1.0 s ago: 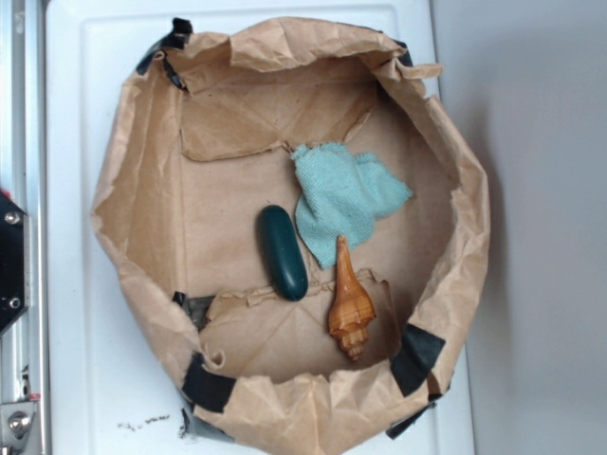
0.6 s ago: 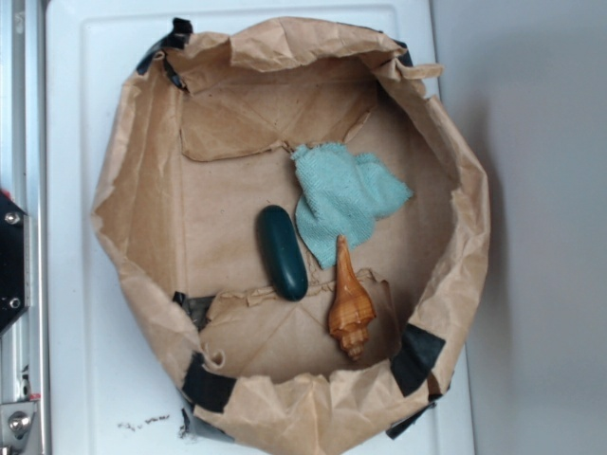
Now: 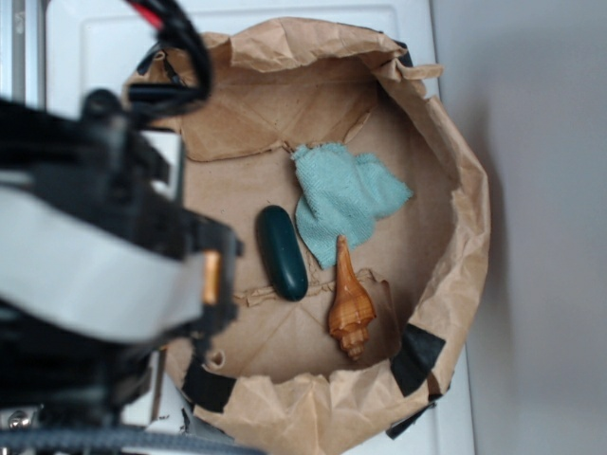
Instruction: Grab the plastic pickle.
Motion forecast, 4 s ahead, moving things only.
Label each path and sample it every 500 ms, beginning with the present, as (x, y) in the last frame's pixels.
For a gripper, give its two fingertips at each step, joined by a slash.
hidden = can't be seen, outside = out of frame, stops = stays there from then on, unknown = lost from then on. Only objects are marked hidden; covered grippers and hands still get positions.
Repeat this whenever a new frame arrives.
black robot gripper: (156, 185)/(128, 370) (184, 188)/(144, 372) (220, 176)/(180, 350) (295, 155)/(257, 307) (300, 173)/(263, 300) (302, 194)/(267, 315) (301, 197)/(266, 311) (300, 203)/(269, 301) (313, 212)/(290, 294)

